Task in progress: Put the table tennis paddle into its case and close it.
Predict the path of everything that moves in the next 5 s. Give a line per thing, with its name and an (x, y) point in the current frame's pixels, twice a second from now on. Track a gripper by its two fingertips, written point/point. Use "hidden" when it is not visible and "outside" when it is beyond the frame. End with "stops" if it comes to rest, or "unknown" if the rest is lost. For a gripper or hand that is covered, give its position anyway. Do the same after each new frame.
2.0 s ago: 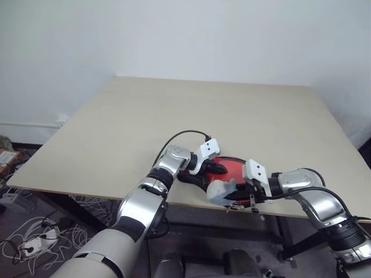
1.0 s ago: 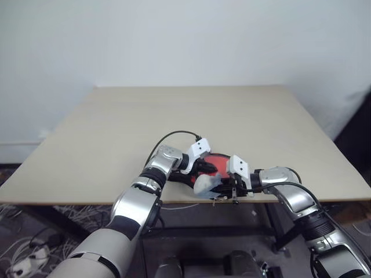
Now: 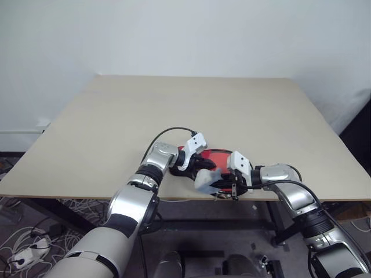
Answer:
blue and white plush zipper charm: (208, 181) (208, 181) (207, 181) (208, 182) (210, 181) (211, 181) (211, 181) (212, 181) (212, 181) stops
left gripper: (215, 167)/(216, 164) (215, 167)/(216, 165) (213, 167)/(214, 165) (209, 160)/(210, 159) (201, 164)/(202, 161) (201, 169)/(202, 160) (205, 180)/(206, 161) (210, 193)/(213, 171) (212, 191)/(214, 174) (213, 188)/(215, 177) (213, 188)/(216, 178)
right gripper: (210, 185)/(213, 177) (210, 185)/(213, 177) (209, 185)/(212, 178) (211, 186)/(214, 178) (212, 185)/(215, 178) (214, 185)/(216, 178) (214, 185)/(216, 178) (214, 185)/(217, 178) (214, 185)/(218, 177) (215, 185)/(220, 176) (219, 195)/(226, 176)

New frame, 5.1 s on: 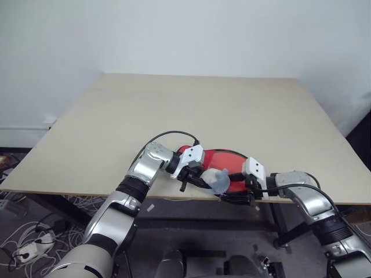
red and black paddle case: (218, 171) (219, 171) (218, 171) (216, 171) (215, 170) (214, 170) (213, 170) (213, 170) (212, 169) stops
blue and white plush zipper charm: (216, 181) (216, 181) (216, 181) (210, 181) (201, 181) (192, 178) (184, 175) (177, 170) (168, 165) (160, 161) (153, 157)
left gripper: (213, 188)/(216, 178) (214, 188)/(216, 178) (214, 189)/(216, 178) (207, 190)/(209, 179) (198, 190)/(200, 179) (189, 186)/(191, 175) (181, 182)/(184, 173) (174, 177)/(176, 167) (166, 172)/(168, 162) (157, 167)/(160, 158) (151, 163)/(153, 155)
right gripper: (220, 197)/(227, 176) (231, 182)/(238, 164) (231, 176)/(233, 171) (231, 174)/(231, 172) (230, 174)/(231, 172) stops

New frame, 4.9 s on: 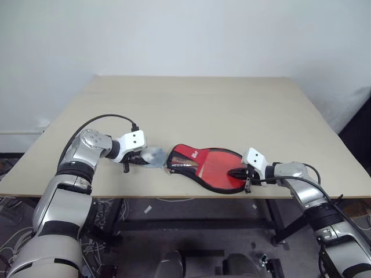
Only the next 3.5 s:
left gripper: (151, 163)/(153, 155) (147, 165)/(150, 155) (144, 167)/(146, 154) (142, 163)/(139, 148) (140, 160)/(133, 141) (154, 150)/(142, 132) (168, 146)/(153, 129) (171, 146)/(156, 130)
right gripper: (227, 173)/(228, 171) (227, 173)/(227, 171) (227, 173)/(227, 171) (227, 173)/(227, 172) (227, 174)/(227, 172) (227, 174)/(227, 172) (225, 173)/(229, 165) (224, 168)/(232, 152)

